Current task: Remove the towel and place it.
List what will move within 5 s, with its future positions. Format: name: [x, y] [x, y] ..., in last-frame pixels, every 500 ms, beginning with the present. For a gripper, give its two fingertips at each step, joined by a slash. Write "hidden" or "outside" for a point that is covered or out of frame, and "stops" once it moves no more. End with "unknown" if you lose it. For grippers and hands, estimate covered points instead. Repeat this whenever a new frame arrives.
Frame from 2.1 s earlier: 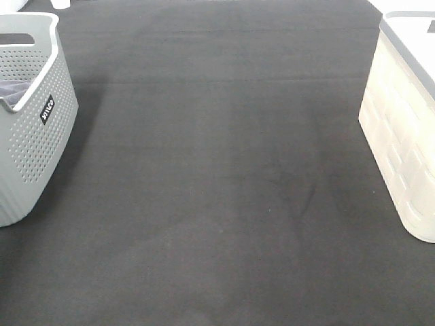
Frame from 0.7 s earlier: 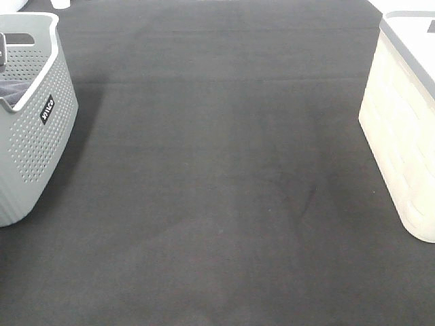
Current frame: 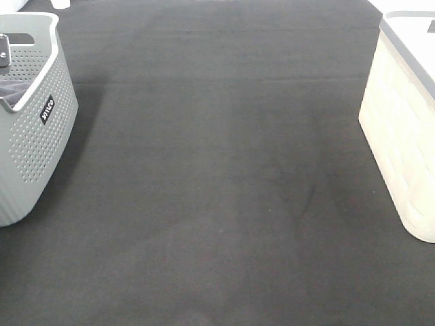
purple-grey towel: [10, 94] [10, 94] [9, 92] [8, 88] [5, 82] [3, 73] [10, 51] [99, 28] [217, 44] [191, 47] [217, 56]
right gripper: outside outside outside outside outside outside [410, 196]/[413, 187] [355, 104]/[357, 97] [313, 75]/[314, 69] [202, 133]/[204, 127] [163, 85]/[165, 80]

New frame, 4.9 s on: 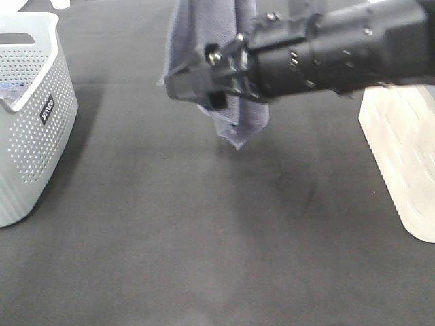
purple-grey towel: [217, 56] [213, 58] [214, 58] [218, 58] [225, 58] [229, 57] [222, 58] [210, 61] [214, 62] [222, 63] [230, 64]
right gripper: [167, 88]/[168, 81] [141, 72]/[153, 70] [126, 62]/[178, 67] [157, 68]/[206, 70] [186, 71]/[224, 72] [208, 76]/[236, 76] [201, 88]/[226, 89] [193, 126]/[208, 127] [222, 100]/[232, 101] [259, 57]/[266, 57] [296, 14]/[301, 13]

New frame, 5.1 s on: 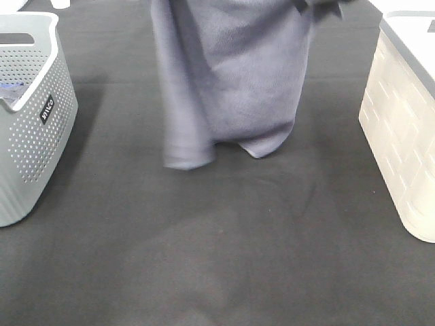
purple-grey towel: [231, 65] [218, 55] [203, 42] [210, 24] [214, 51] [216, 102] [219, 117] [217, 136] [216, 153] [215, 156] [209, 163]
left gripper: outside outside outside outside outside [145, 126]/[140, 124] [136, 153]/[131, 150] [132, 182]/[127, 178] [123, 208]/[117, 204] [122, 208]/[116, 204] [111, 216]/[104, 212]
right gripper: [301, 8]/[306, 7] outside outside outside outside [302, 103]/[307, 103] [307, 146]/[312, 146] [315, 170]/[320, 170] [317, 201]/[323, 201] [316, 212]/[322, 212] [316, 221]/[329, 219]

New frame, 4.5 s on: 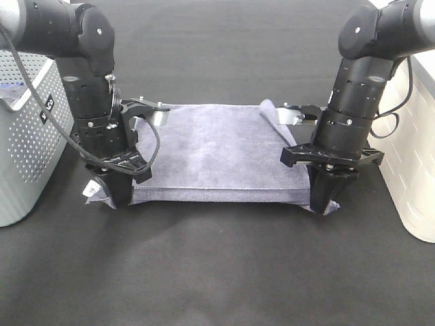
purple-grey towel: [215, 156] [208, 164] [201, 171] stops
left gripper: [122, 208]/[116, 204] [110, 217]/[104, 213] [97, 226]/[91, 222] [101, 232]/[89, 223] [104, 239]/[83, 224] [108, 236]/[87, 223] [110, 215]/[86, 202] [104, 192]/[80, 179] [109, 179]/[82, 167] [111, 176]/[85, 165] [113, 175]/[87, 163]
right gripper: [315, 213]/[322, 213] [316, 222]/[329, 220] [317, 231]/[337, 227] [316, 229]/[344, 225] [313, 203]/[343, 199] [313, 188]/[343, 185] [312, 187]/[341, 185] [294, 186]/[320, 181] [284, 193]/[304, 186] [290, 205]/[304, 202] [295, 221]/[307, 217]

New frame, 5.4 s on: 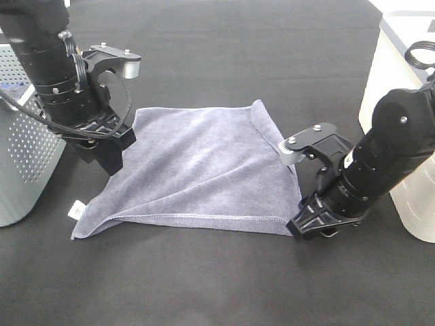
purple-grey towel: [201, 173] [201, 173] [201, 173] [195, 174] [191, 175] [191, 176] [191, 177] [192, 180] stops
left gripper: [115, 175]/[88, 162] [115, 175]/[89, 162] [118, 175]/[91, 164] [119, 176]/[92, 165] [120, 177]/[92, 166] [120, 176]/[93, 165] [121, 175]/[94, 165] [121, 175]/[94, 165] [121, 175]/[94, 165] [121, 175]/[94, 165] [106, 141]/[77, 135]
right gripper: [299, 234]/[310, 229] [282, 241]/[299, 239] [280, 239]/[292, 238] [286, 250]/[295, 249] [295, 262]/[303, 260] [295, 258]/[307, 255] [273, 237]/[282, 234] [283, 256]/[292, 253] [268, 246]/[281, 241] [234, 189]/[251, 183] [220, 144]/[238, 139]

